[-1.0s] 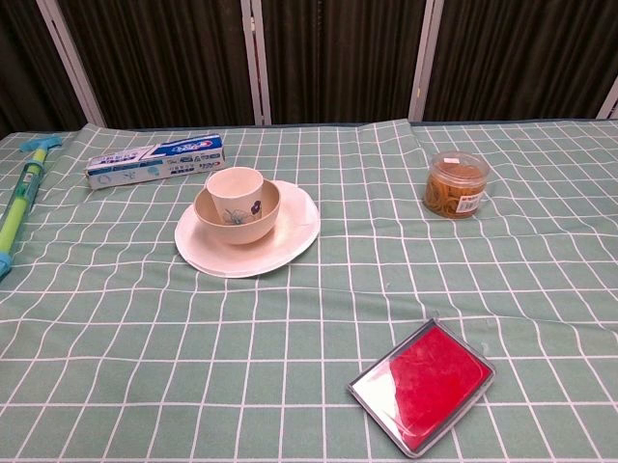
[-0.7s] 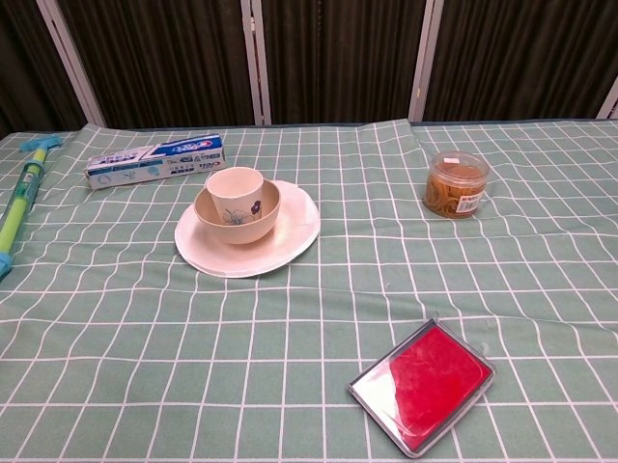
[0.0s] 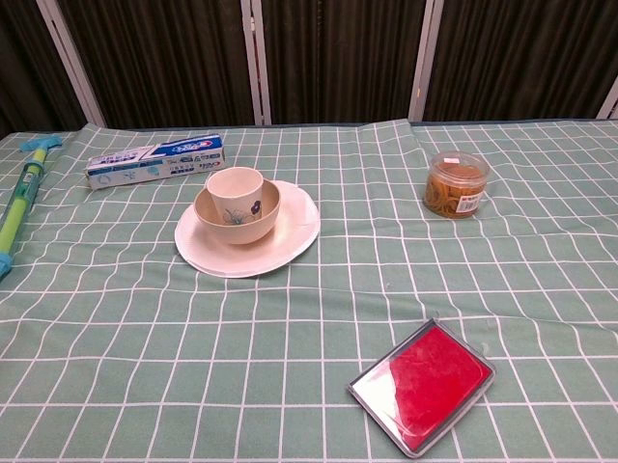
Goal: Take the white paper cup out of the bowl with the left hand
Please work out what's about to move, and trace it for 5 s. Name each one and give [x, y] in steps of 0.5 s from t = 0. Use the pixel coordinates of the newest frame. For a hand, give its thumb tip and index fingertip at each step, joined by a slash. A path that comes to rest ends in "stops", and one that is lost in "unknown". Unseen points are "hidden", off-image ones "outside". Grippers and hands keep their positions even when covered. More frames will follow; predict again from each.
white paper cup with flower print: [238, 201] [238, 201] [238, 201] [240, 199] [236, 180] [195, 167] [127, 222] [146, 298] [151, 311] [147, 307] [198, 289]
left robot hand: outside [118, 180]/[132, 137] [186, 196]/[196, 167] [214, 203]/[220, 181] [223, 200]/[220, 185] [180, 201]/[169, 193] [105, 257]/[89, 247] [117, 330]/[102, 318] [122, 344]/[110, 333] [118, 340]/[105, 330] [105, 352]/[184, 291]

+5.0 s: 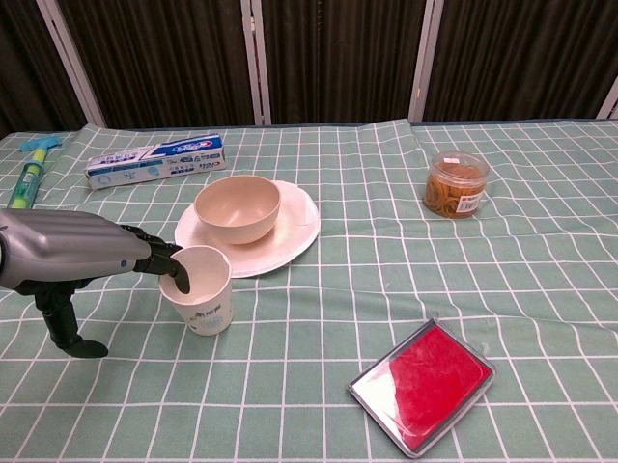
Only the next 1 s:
left robot hand: [105, 352]/[184, 291] [104, 313]/[182, 249] [16, 205]/[81, 84]

